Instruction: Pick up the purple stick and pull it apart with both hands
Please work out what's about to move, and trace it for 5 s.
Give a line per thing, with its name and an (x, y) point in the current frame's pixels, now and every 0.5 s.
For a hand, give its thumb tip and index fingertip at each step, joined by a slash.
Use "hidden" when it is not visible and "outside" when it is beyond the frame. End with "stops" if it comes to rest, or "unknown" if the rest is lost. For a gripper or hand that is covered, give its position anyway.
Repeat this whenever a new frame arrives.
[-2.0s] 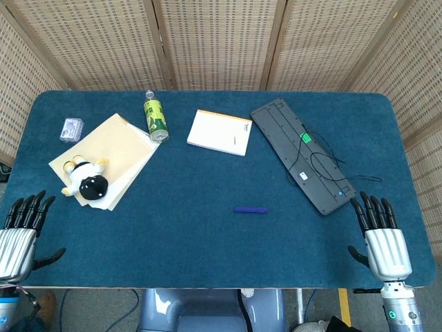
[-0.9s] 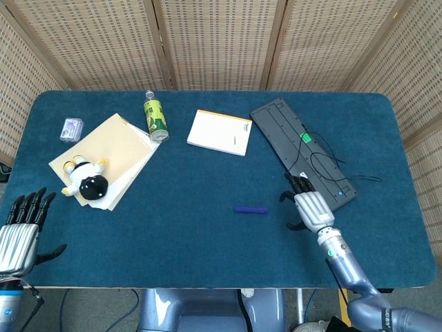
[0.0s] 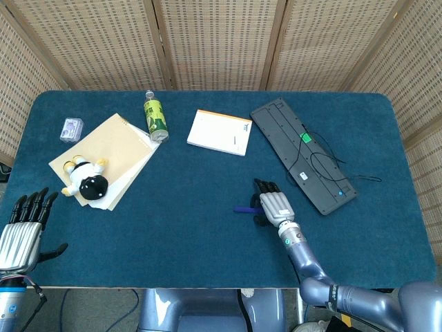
purple putty stick: (251, 210) (251, 212) (251, 212) (233, 208) (209, 199) (191, 192) (194, 193) (198, 194) (200, 196) (202, 197) (203, 199)
left robot hand: (67, 244)/(57, 192) (67, 243)/(57, 192) (68, 244)/(58, 193) (77, 233)/(73, 182) (102, 207)/(117, 160) (149, 201)/(170, 173) (178, 200)/(190, 182) (190, 198)/(195, 187) (195, 199)/(198, 192) (200, 200)/(203, 194) (201, 201)/(202, 196)
right robot hand: (255, 217)/(252, 206) (255, 215)/(253, 208) (256, 214)/(255, 209) (237, 211)/(237, 206) (213, 203)/(214, 196) (195, 197)/(197, 190) (200, 198)/(202, 192) (201, 199)/(203, 193) (202, 200)/(204, 194) (204, 201)/(206, 196) (205, 202)/(207, 196)

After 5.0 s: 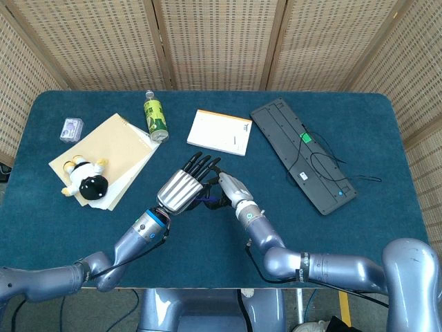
purple putty stick: (203, 199) (203, 197) (203, 194) (202, 190) (194, 182) (184, 169) (176, 154) (176, 150) (184, 157) (205, 175) (220, 175)
left robot hand: (201, 201)/(202, 196) (200, 198)/(200, 194) (196, 194)/(197, 190) (184, 187)/(184, 182) (157, 172)/(157, 166) (114, 151)/(113, 145) (64, 134)/(62, 127) (31, 127)/(28, 122) (16, 126)/(11, 122) (28, 122)/(25, 118) (32, 91)/(29, 87)
right robot hand: (205, 202)/(207, 196) (207, 201)/(209, 196) (209, 202)/(211, 197) (216, 202)/(218, 197) (227, 200)/(229, 195) (251, 195)/(254, 190) (287, 187)/(291, 182) (322, 187)/(326, 182) (356, 203)/(361, 199) (383, 241)/(389, 238) (407, 272)/(414, 269)

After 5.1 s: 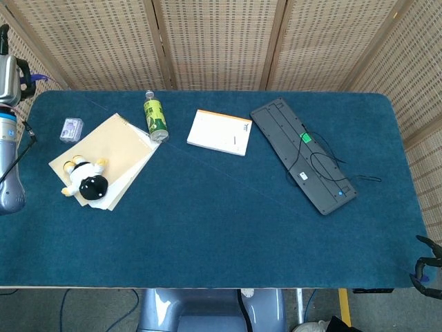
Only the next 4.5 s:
purple putty stick: (222, 174) (225, 169) (230, 171) (235, 174) (237, 175) (238, 176) (238, 176) (242, 176) (233, 157) (218, 166)
left robot hand: (32, 84)/(29, 80) (24, 60)/(20, 56) (33, 59)/(28, 55) (33, 57)/(28, 54) (29, 56)/(25, 52) (31, 58)/(26, 54) (32, 59)/(28, 56) (52, 62)/(48, 58) (82, 93)/(77, 89) (107, 139)/(104, 135)
right robot hand: (412, 278)/(419, 275) (416, 285)/(423, 282) (421, 288)/(428, 286) outside outside outside outside (434, 292)/(439, 289) (383, 228)/(388, 224) (326, 199)/(329, 194)

